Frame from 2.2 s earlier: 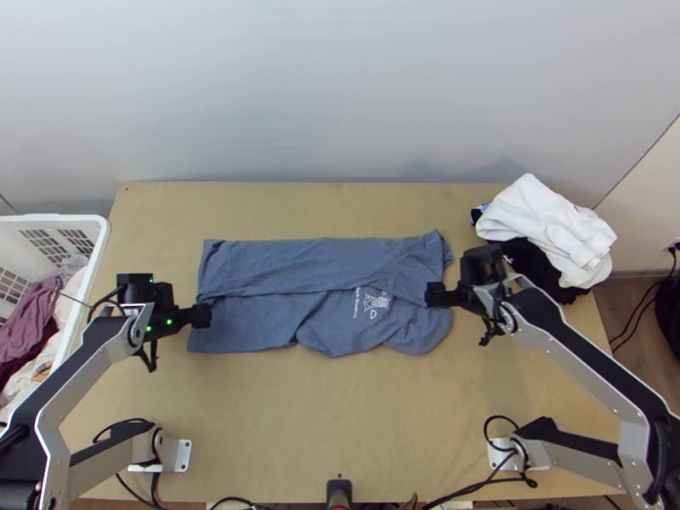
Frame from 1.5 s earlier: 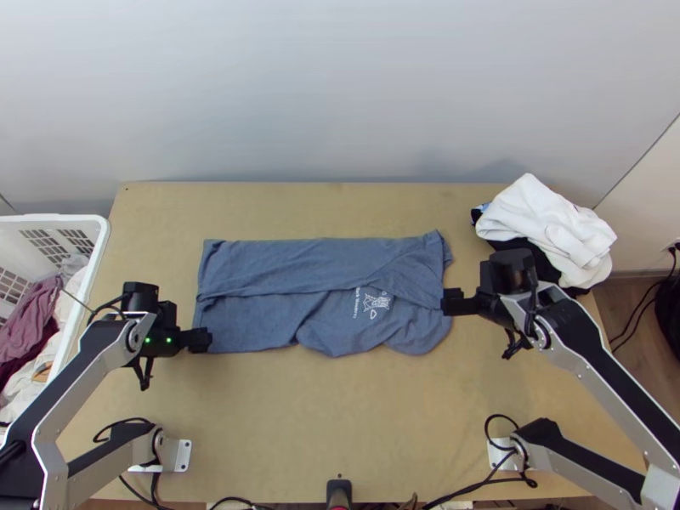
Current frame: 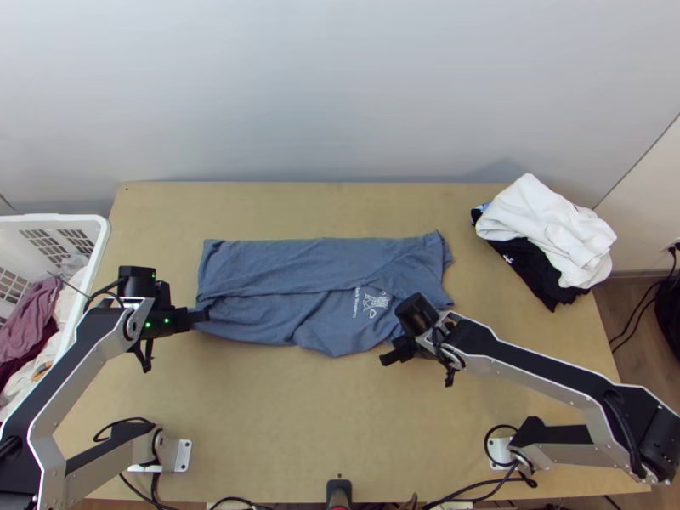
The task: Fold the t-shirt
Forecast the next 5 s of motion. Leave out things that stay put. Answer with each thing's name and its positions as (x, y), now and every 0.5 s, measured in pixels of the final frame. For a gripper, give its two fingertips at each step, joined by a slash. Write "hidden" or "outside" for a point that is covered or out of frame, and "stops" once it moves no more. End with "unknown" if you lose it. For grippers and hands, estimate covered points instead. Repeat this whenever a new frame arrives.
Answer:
blue t-shirt: (324, 292) (317, 286) (312, 282) (312, 283) (314, 284) (318, 286) stops
robot's left gripper: (189, 320)/(189, 320) (188, 319)/(188, 319) (190, 322)/(190, 322) (190, 326)/(190, 326) (190, 326)/(190, 326) (189, 325)/(189, 325) (180, 322)/(180, 322) (176, 328)/(176, 328) stops
robot's right gripper: (397, 341)/(402, 338) (392, 270)/(393, 270) (374, 243)/(400, 243) (372, 289)/(405, 292) (356, 310)/(383, 309) (371, 305)/(372, 304) (393, 337)/(393, 337) (392, 367)/(392, 367) (344, 329)/(344, 329) (322, 286)/(345, 285) (379, 308)/(409, 300)

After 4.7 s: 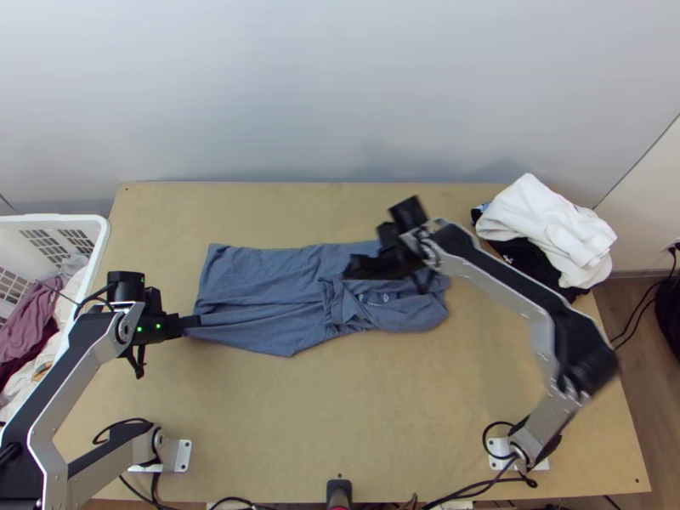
blue t-shirt: (319, 291) (319, 291) (319, 291) (320, 291) (322, 295) (319, 290) (319, 290) (319, 290) (320, 291) (326, 299) (330, 302)
robot's right gripper: (340, 276)/(368, 276) (395, 327)/(425, 315) (413, 331)/(428, 324) (426, 325)/(426, 325) (451, 321)/(451, 321) (426, 280)/(453, 276) (360, 329)/(387, 312) (353, 331)/(370, 320) (387, 320)/(387, 320) (435, 358)/(436, 358) (455, 378)/(455, 377)

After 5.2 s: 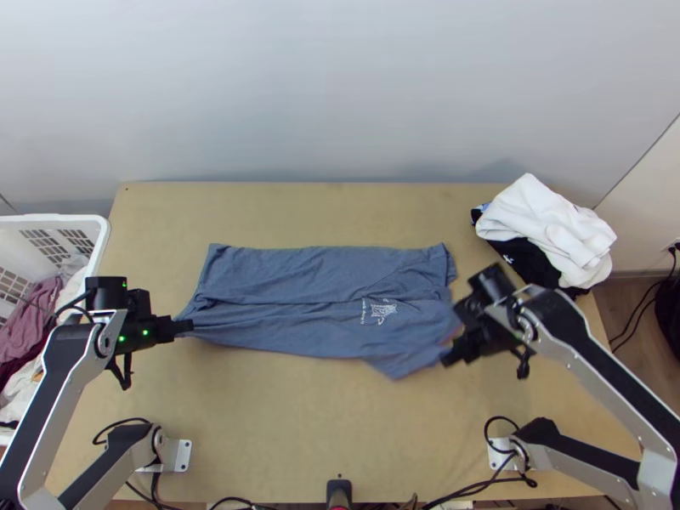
blue t-shirt: (330, 302) (327, 287) (327, 279) (330, 274) (333, 271) (333, 271) (333, 271) (333, 270) (318, 268) (292, 266) (281, 264)
robot's left gripper: (177, 327)/(177, 327) (177, 296)/(177, 296) (185, 250)/(185, 250) (193, 231)/(196, 230) (185, 253)/(216, 246) (194, 268)/(225, 263) (212, 272)/(228, 270) (220, 259)/(221, 259) (213, 247)/(214, 247) (179, 246)/(180, 246) (148, 243)/(149, 242)
robot's right gripper: (453, 349)/(453, 349) (453, 274)/(454, 274) (443, 227)/(444, 227) (441, 220)/(442, 220) (419, 209)/(451, 213) (377, 227)/(410, 229) (351, 257)/(383, 255) (346, 283)/(377, 280) (349, 278)/(379, 276) (371, 233)/(402, 236) (393, 242)/(425, 247)

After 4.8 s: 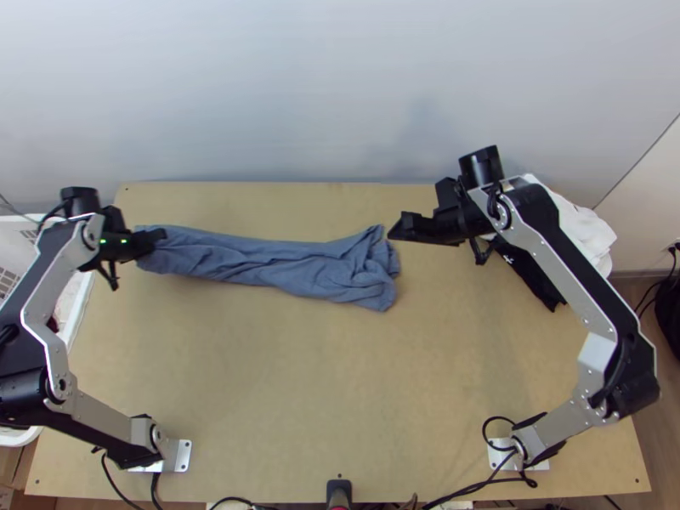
blue t-shirt: (276, 265) (289, 262) (316, 264) (330, 268) (335, 269) (336, 269) (336, 269) (336, 268) (337, 267) (339, 258) (450, 246)
robot's left gripper: (152, 248)/(153, 247) (186, 229)/(187, 229) (289, 235)/(290, 235) (353, 250)/(354, 251) (344, 244)/(375, 251) (260, 215)/(294, 213) (220, 233)/(254, 227) (217, 245)/(250, 238) (215, 251)/(248, 244) (213, 250)/(246, 244) (209, 254)/(243, 247)
robot's right gripper: (385, 235)/(417, 239) (400, 257)/(431, 261) (411, 263)/(442, 270) (422, 262)/(453, 271) (418, 247)/(450, 252) (351, 276)/(376, 245) (329, 309)/(338, 270) (325, 307)/(329, 272) (326, 280)/(329, 265) (330, 240)/(332, 237) (421, 166)/(424, 163)

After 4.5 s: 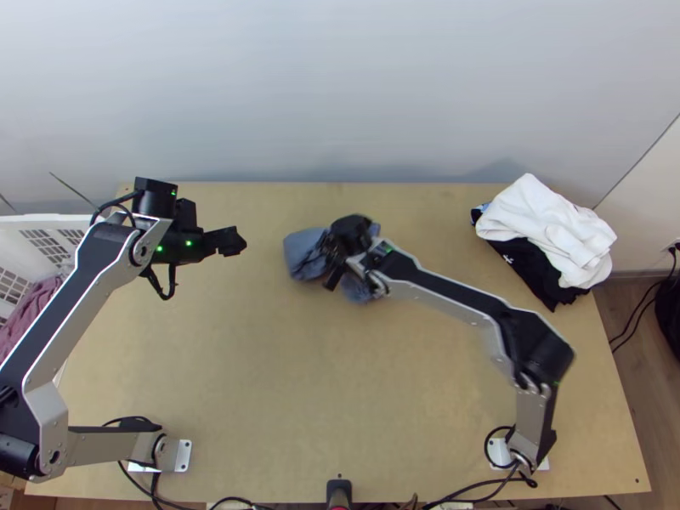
blue t-shirt: (339, 258) (450, 246) (561, 235) (630, 219) (570, 213) (554, 217) (554, 219) stops
robot's left gripper: (213, 250)/(246, 244) (209, 254)/(243, 247) (207, 269)/(240, 263) (199, 274)/(232, 267) (179, 278)/(212, 269) (182, 276)/(215, 268) (186, 279)/(219, 271) (183, 285)/(216, 276) (169, 267)/(204, 258) (138, 272)/(178, 266) (134, 304)/(174, 297)
robot's right gripper: (330, 240)/(332, 237) (421, 166)/(424, 163) (620, 149)/(625, 149) (646, 191)/(650, 191) (557, 185)/(561, 185) (522, 220)/(563, 219) (542, 170)/(584, 177) (516, 218)/(551, 225) (531, 169)/(572, 175) (469, 209)/(513, 204) (463, 273)/(505, 264)

